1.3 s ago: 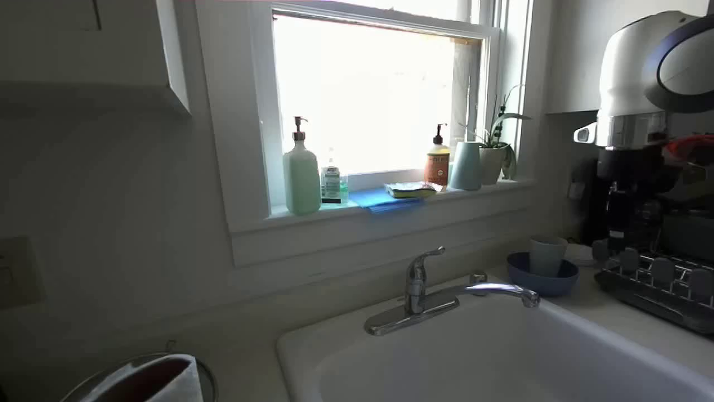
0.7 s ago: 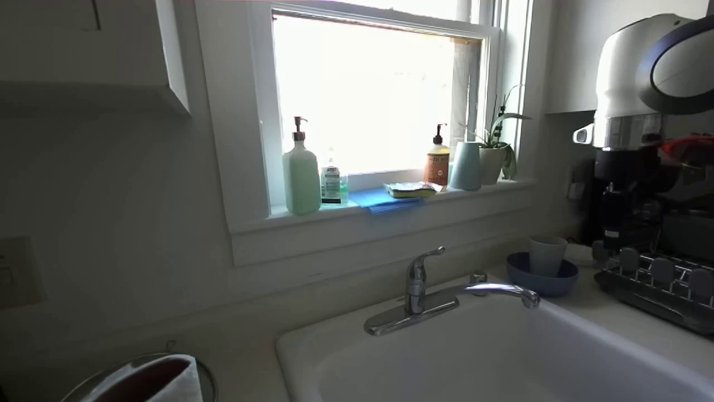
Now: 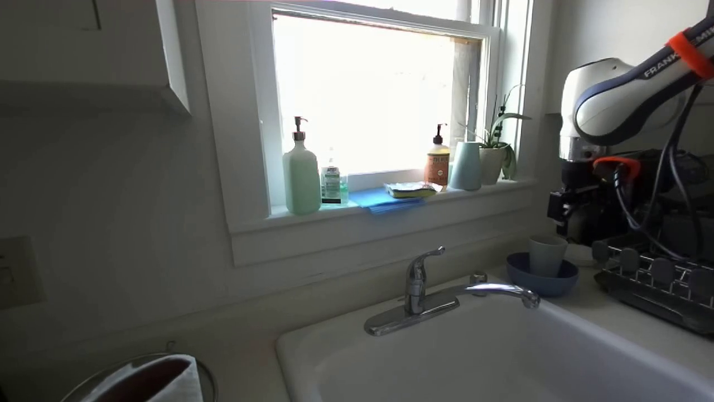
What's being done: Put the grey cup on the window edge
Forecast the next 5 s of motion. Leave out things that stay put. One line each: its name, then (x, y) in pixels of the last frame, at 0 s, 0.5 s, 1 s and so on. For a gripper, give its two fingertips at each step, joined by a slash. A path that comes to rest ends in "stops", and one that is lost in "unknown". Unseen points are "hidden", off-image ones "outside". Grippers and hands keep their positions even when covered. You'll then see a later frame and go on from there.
grey-blue plastic cup: (547, 259) (547, 259) (547, 259) (546, 259) (545, 259) (543, 258) (543, 247) (558, 235) (593, 228) (607, 234) (628, 255)
gripper: (592, 224)/(563, 234) (590, 224)/(558, 231) (582, 229)/(549, 234) (584, 243)/(550, 247) (576, 254)/(557, 255) (562, 249)/(559, 249) (554, 236)/(553, 236) (568, 216)/(567, 216) (611, 205)/(610, 206) (611, 208)/(611, 209) (629, 236)/(629, 237)

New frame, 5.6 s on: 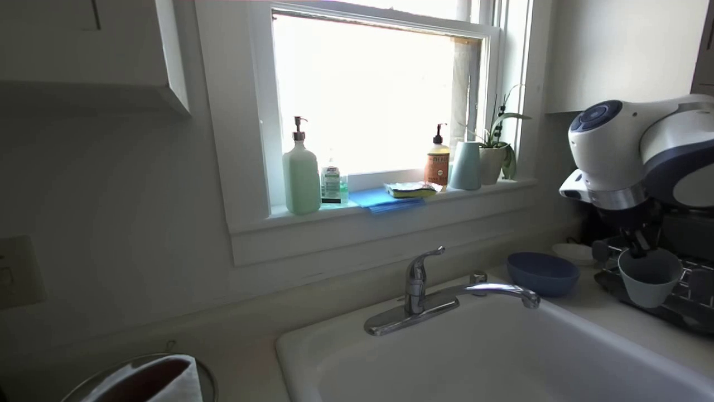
grey-blue plastic cup: (649, 277) (640, 293) (633, 303) (632, 311) (637, 315) (637, 315) (637, 315) (637, 315) (640, 315) stops
gripper: (636, 253)/(637, 254) (625, 273)/(626, 275) (615, 277)/(617, 279) (617, 279)/(632, 302) (623, 277)/(641, 306) (641, 263)/(649, 298) (655, 249)/(641, 273) (649, 263)/(618, 277) (644, 272)/(607, 281) (646, 288)/(608, 298) (646, 298)/(613, 308)

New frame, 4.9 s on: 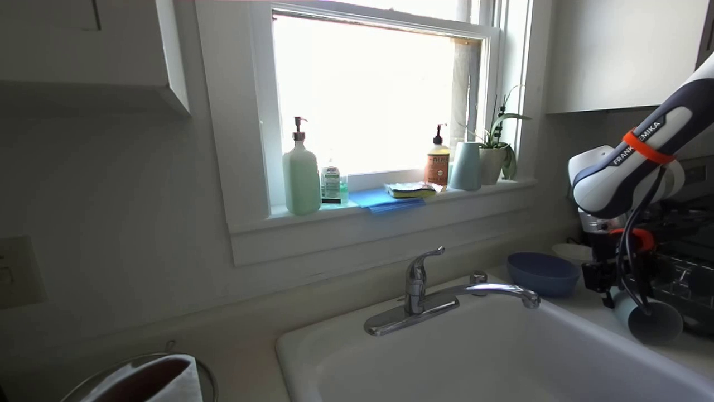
grey-blue plastic cup: (645, 316) (646, 314) (631, 283) (591, 231) (568, 208) (548, 196) (509, 161) (493, 141) (487, 127) (484, 113) (476, 106)
gripper: (648, 297)/(611, 307) (641, 299)/(613, 308) (626, 271)/(601, 282) (583, 214)/(565, 226) (556, 189)/(541, 200) (546, 184)/(531, 194) (507, 148)/(489, 154) (487, 113)/(468, 116) (485, 113)/(466, 115) (492, 103)/(472, 105) (485, 95)/(465, 96)

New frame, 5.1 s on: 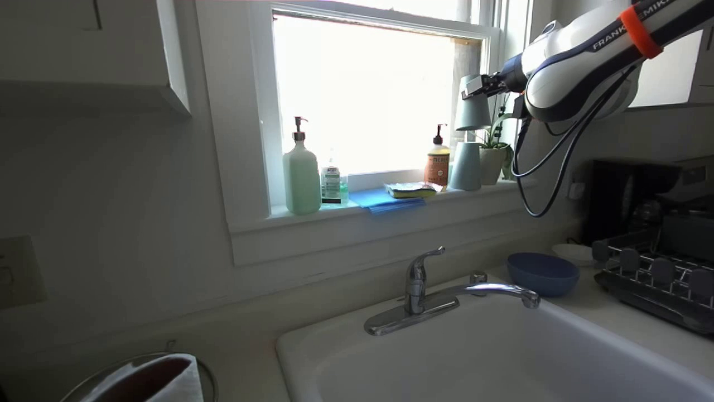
grey-blue plastic cup: (473, 104) (471, 107) (469, 113) (468, 116) (468, 117) (466, 121) (465, 124) (461, 126) (464, 134) (463, 162) (463, 162)
gripper: (482, 95)/(462, 96) (480, 98)/(461, 99) (478, 105)/(458, 107) (476, 107)/(456, 109) (477, 111)/(458, 113) (474, 114)/(455, 116) (473, 116)/(454, 119) (466, 117)/(448, 120) (473, 119)/(454, 122) stops

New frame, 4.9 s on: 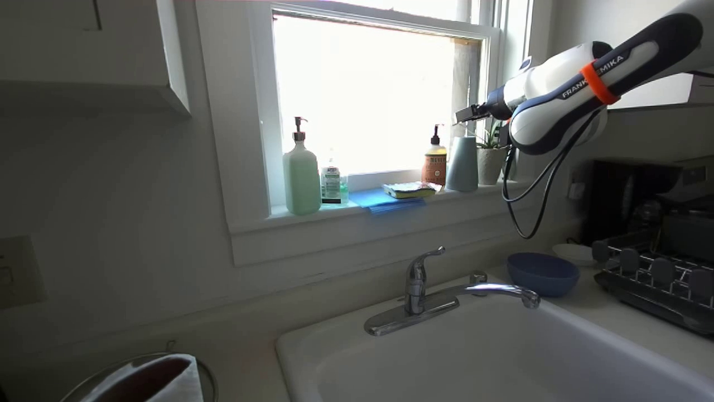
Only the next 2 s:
gripper: (476, 118)/(452, 122) (477, 111)/(453, 116) (499, 97)/(475, 104) (517, 95)/(489, 104) (522, 88)/(494, 97)

